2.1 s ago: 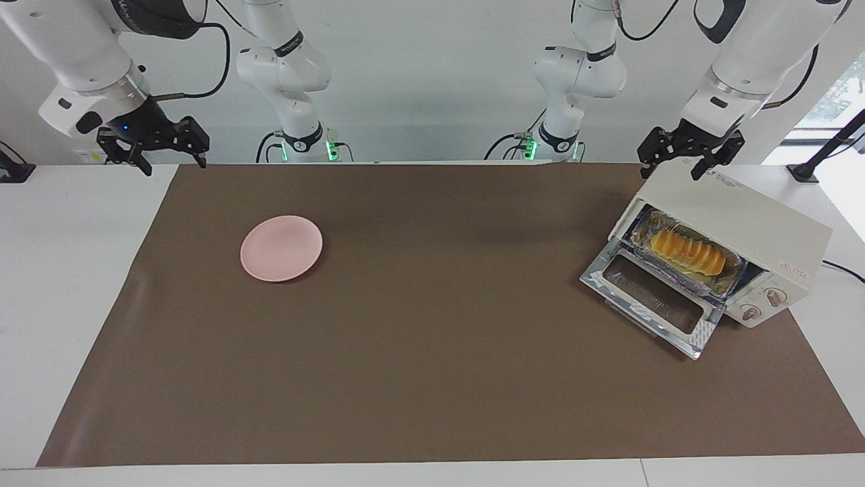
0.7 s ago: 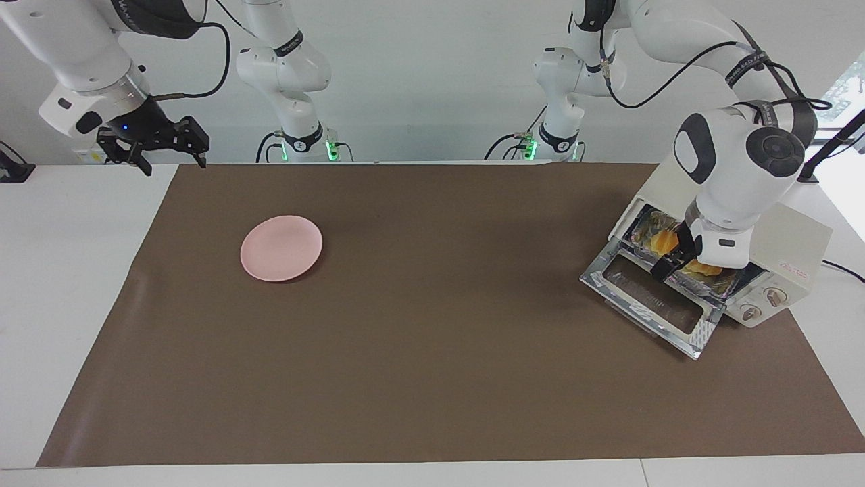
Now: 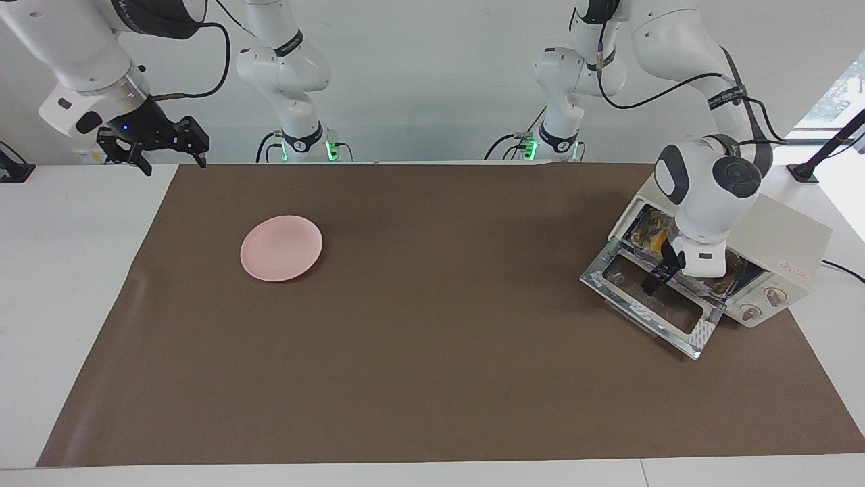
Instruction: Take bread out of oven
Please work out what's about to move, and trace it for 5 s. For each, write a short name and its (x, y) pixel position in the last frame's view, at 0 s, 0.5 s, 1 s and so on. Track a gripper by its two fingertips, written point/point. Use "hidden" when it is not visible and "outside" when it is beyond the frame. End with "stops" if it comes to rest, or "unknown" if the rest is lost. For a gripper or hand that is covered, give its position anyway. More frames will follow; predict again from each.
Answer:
ridged yellow bread: (688, 252) (684, 267) (624, 285) (517, 291) (501, 300) stops
aluminium foil tray: (685, 253) (680, 264) (620, 280) (515, 287) (497, 295) stops
robot's left gripper: (651, 292)/(674, 271) (657, 282)/(660, 281) (589, 289)/(590, 288) (481, 288)/(481, 288) (469, 294)/(475, 294) (577, 260)/(618, 254) (645, 182)/(685, 179) (642, 170)/(686, 169) stops
robot's right gripper: (151, 171)/(201, 164) (151, 171)/(201, 164) (151, 171)/(201, 164) (151, 171)/(201, 164) (151, 171)/(201, 164) (147, 171)/(198, 164) (140, 168)/(191, 163) (193, 189)/(243, 185) (275, 221)/(320, 222) (353, 246)/(394, 250) (407, 283)/(445, 293)

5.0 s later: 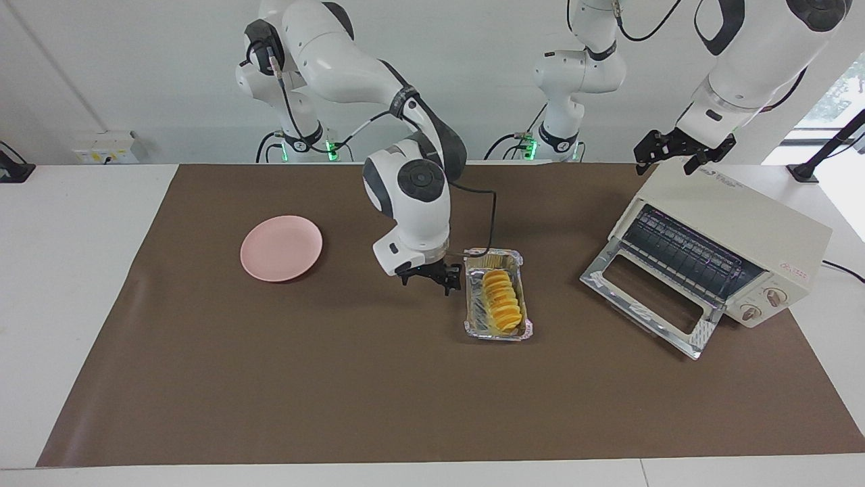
ridged yellow bread: (501, 300) (501, 300) (501, 300) (500, 300) (485, 302) (450, 311) (374, 335) (313, 354) (299, 362) stops
aluminium foil tray: (497, 295) (497, 295) (497, 295) (496, 295) (482, 297) (446, 308) (367, 331) (305, 350) (289, 358) stops
robot's right gripper: (405, 281)/(443, 290) (440, 287)/(477, 294) (443, 288)/(480, 292) (453, 295)/(469, 297) (457, 295)/(458, 296) (414, 299)/(415, 299) (330, 326)/(331, 326) (274, 349)/(275, 348) (257, 360)/(258, 360) (247, 352)/(270, 349) (231, 340)/(276, 333)

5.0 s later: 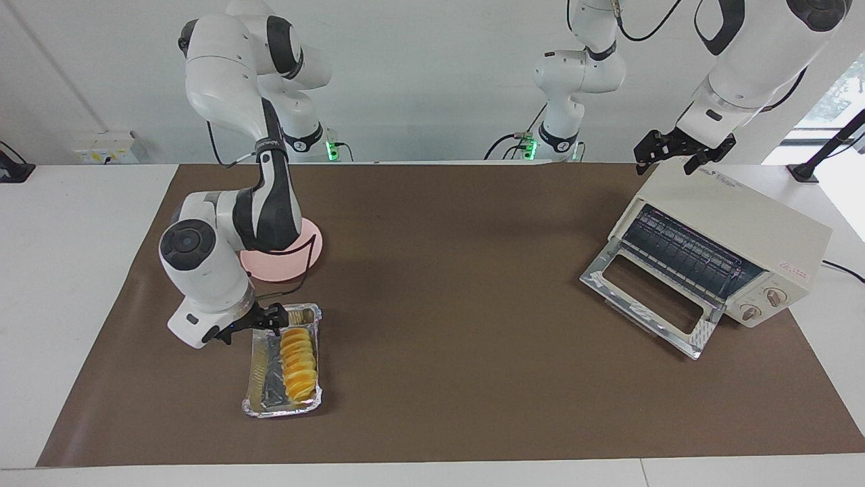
ridged yellow bread: (297, 364) (297, 364) (297, 364) (296, 367) (295, 369) (291, 369) (281, 351) (261, 317) (272, 268) (281, 259) (289, 250)
robot's right gripper: (230, 340)/(275, 333) (262, 352)/(307, 341) (267, 360)/(310, 348) (264, 370)/(308, 358) (270, 374)/(307, 363) (285, 369)/(293, 367) (276, 350)/(281, 348) (257, 313)/(262, 312) (270, 263)/(274, 262) (283, 247)/(287, 246) (280, 246)/(292, 244)

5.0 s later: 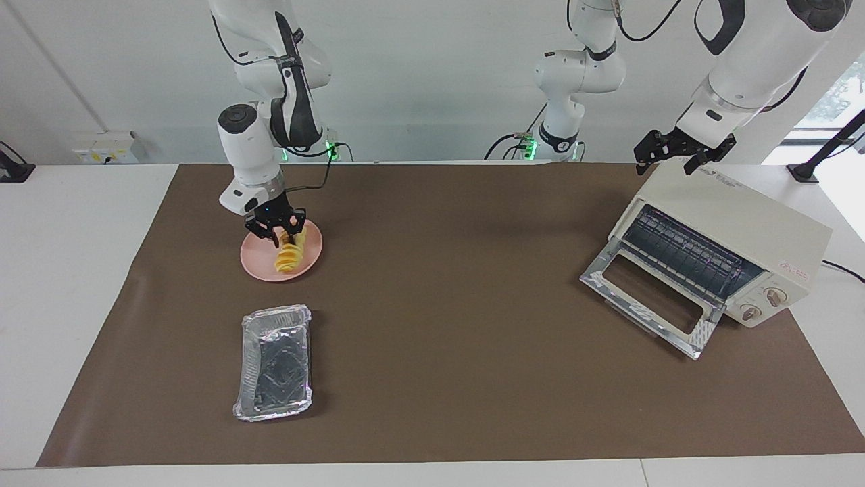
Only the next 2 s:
robot's right gripper: (278, 246)/(293, 244) (256, 239)/(295, 234) (207, 206)/(254, 202) (176, 158)/(225, 152) (174, 171)/(223, 165)

